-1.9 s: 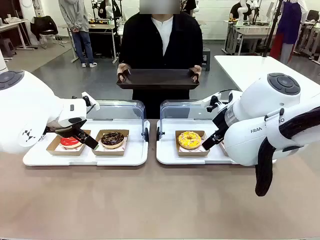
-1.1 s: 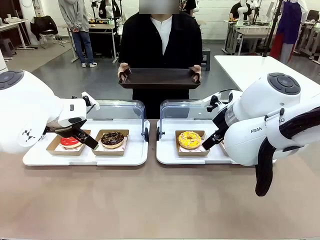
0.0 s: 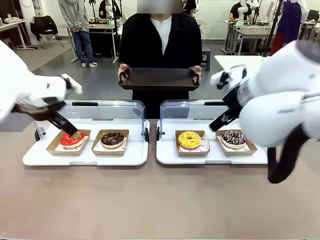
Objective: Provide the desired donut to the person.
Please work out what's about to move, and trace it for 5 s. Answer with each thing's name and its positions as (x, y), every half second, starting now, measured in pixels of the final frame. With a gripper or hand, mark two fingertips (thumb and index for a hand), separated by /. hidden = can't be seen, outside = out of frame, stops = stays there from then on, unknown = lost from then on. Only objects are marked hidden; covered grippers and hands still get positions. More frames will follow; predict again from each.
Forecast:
dark serving tray with handles: (159, 79) (158, 79) (159, 79) (160, 79) (161, 79) (161, 78) (161, 77) (159, 75) (159, 73) (158, 72) (157, 71)
hand on the left: (126, 68)/(123, 79) (126, 68)/(122, 79) (126, 68)/(123, 79) (127, 68)/(124, 79) (128, 67)/(125, 78) (128, 67)/(125, 77) (128, 67)/(125, 77) (126, 61)/(122, 74) (124, 68)/(119, 82) (122, 74)/(117, 89) (120, 79)/(115, 96)
hand on the right: (190, 68)/(195, 81) (190, 68)/(195, 82) (191, 68)/(196, 81) (192, 68)/(196, 81) (193, 68)/(197, 81) (193, 68)/(197, 80) (194, 68)/(197, 79) (193, 68)/(195, 79) (192, 66)/(195, 77) (191, 65)/(194, 76) (191, 63)/(193, 74)
robot's left gripper: (81, 139)/(65, 127) (38, 104)/(19, 91) (29, 89)/(9, 76) (34, 93)/(22, 85) outside/(7, 67) outside outside outside stops
robot's right gripper: (227, 121)/(210, 133) (263, 95)/(241, 109) (280, 85)/(254, 99) (268, 89)/(253, 97) (306, 64)/(317, 59) (319, 66)/outside outside outside stops

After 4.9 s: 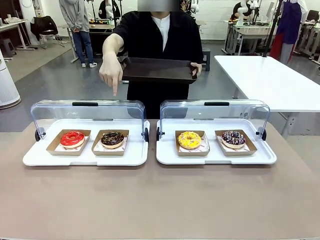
robot's left gripper: outside outside outside/(1, 62) (39, 91)/(49, 79) (73, 131)/(81, 117) (82, 143)/(89, 128) (81, 143)/(88, 129) (83, 146)/(90, 131) (90, 152)/(96, 138) (94, 154)/(100, 141) (95, 158)/(100, 145)

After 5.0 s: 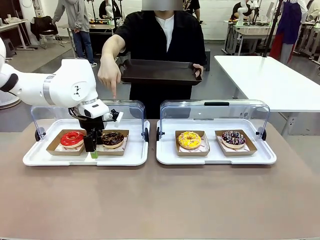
chocolate donut in cardboard box: (111, 142) (113, 142) (113, 142) (113, 142) (113, 142) (110, 140) (102, 142) (105, 123) (108, 103) (111, 88) (111, 88)
dark serving tray with handles: (161, 73) (162, 73) (161, 73) (161, 73) (161, 73) (162, 72) (162, 71) (159, 76) (157, 80) (155, 84) (153, 89)
hand on the left: (119, 82)/(114, 98) (120, 82)/(115, 98) (120, 82)/(115, 99) (120, 82)/(115, 100) (121, 81)/(116, 99) (121, 79)/(117, 97) (119, 74)/(115, 91) (119, 74)/(115, 87) (119, 73)/(114, 83) (118, 73)/(113, 81) (113, 76)/(108, 83)
hand on the right: (194, 65)/(197, 76) (194, 64)/(198, 76) (193, 64)/(197, 76) (193, 64)/(197, 76) (193, 64)/(197, 75) (194, 64)/(197, 74) (194, 64)/(197, 74) (195, 66)/(198, 78) (196, 69)/(198, 82) (197, 72)/(199, 86) (197, 76)/(200, 90)
robot's left gripper: (95, 158)/(100, 145) (97, 157)/(102, 144) (95, 158)/(100, 144) (97, 154)/(98, 151) (98, 154)/(98, 153) (98, 152)/(98, 152) (86, 147)/(86, 147) (76, 126)/(76, 126) (87, 100)/(87, 100) (94, 90)/(94, 90) (95, 91)/(95, 91)

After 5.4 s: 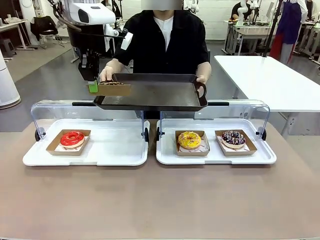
chocolate donut in cardboard box: (111, 89) (120, 82) (128, 76) (130, 76) (129, 79) (127, 81) (128, 83) (127, 83) (126, 83) (125, 83) (126, 81)
dark serving tray with handles: (151, 92) (151, 91) (151, 90) (151, 88) (152, 88) (152, 89) (153, 89) (152, 89) (151, 89) (151, 89) (151, 86)
hand on the right: (197, 79)/(201, 94) (197, 78)/(201, 92) (197, 77)/(201, 91) (196, 76)/(201, 89) (196, 75)/(201, 89) (195, 76)/(201, 89) (195, 76)/(202, 89) (195, 76)/(201, 89) (193, 76)/(199, 88) (192, 76)/(198, 88) (192, 74)/(198, 86)
robot's left gripper: (95, 91)/(95, 91) (100, 85)/(100, 85) (112, 75)/(112, 75) (115, 77)/(115, 77) (116, 81)/(116, 81) (114, 85)/(116, 81) (114, 86)/(117, 82) (113, 84)/(118, 77) (113, 77)/(119, 70) (80, 62)/(89, 53) (34, 67)/(47, 60)

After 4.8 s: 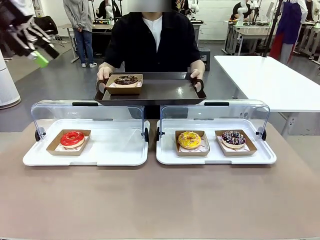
chocolate donut in cardboard box: (125, 83) (129, 76) (134, 74) (135, 73) (135, 73) (133, 72) (130, 71) (129, 70) (129, 70) (129, 71) (131, 70)
dark serving tray with handles: (150, 89) (153, 82) (155, 78) (155, 77) (155, 77) (152, 76) (150, 75) stops
hand on the left: (106, 77)/(102, 86) (111, 71)/(107, 81) (118, 69)/(115, 78) (119, 69)/(116, 77) (119, 69)/(117, 77) (116, 69)/(115, 76) (114, 67)/(112, 75) (112, 67)/(110, 75) (112, 67)/(111, 75) (113, 68)/(111, 76) (115, 67)/(113, 75)
hand on the right: (191, 76)/(198, 88) (193, 71)/(198, 82) (191, 71)/(196, 78) (193, 68)/(197, 74) (196, 64)/(199, 70) (193, 67)/(195, 76) (189, 72)/(190, 85) (185, 76)/(185, 92) (185, 75)/(185, 90) stops
robot's left gripper: (47, 66)/(58, 57) (26, 75)/(40, 68) (15, 83)/(31, 75) (2, 84)/(20, 76) stops
robot's right gripper: outside outside outside outside outside outside outside outside outside (284, 84)/(295, 84) (250, 108)/(256, 114)

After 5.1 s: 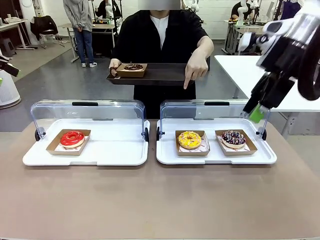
hand on the right: (186, 74)/(185, 89) (189, 76)/(187, 91) (188, 77)/(186, 92) (187, 77)/(186, 93) (187, 78)/(186, 94) (188, 79)/(186, 94) (188, 79)/(186, 94) (187, 79)/(186, 94) stops
robot's right gripper: (246, 114)/(252, 123) (228, 139)/(231, 158) (220, 143)/(225, 162) (219, 140)/(225, 161) (207, 147)/(210, 166) (202, 140)/(202, 156) (202, 139)/(204, 154) (202, 137)/(204, 152) (203, 139)/(206, 154) (203, 141)/(207, 157) (204, 143)/(208, 158)

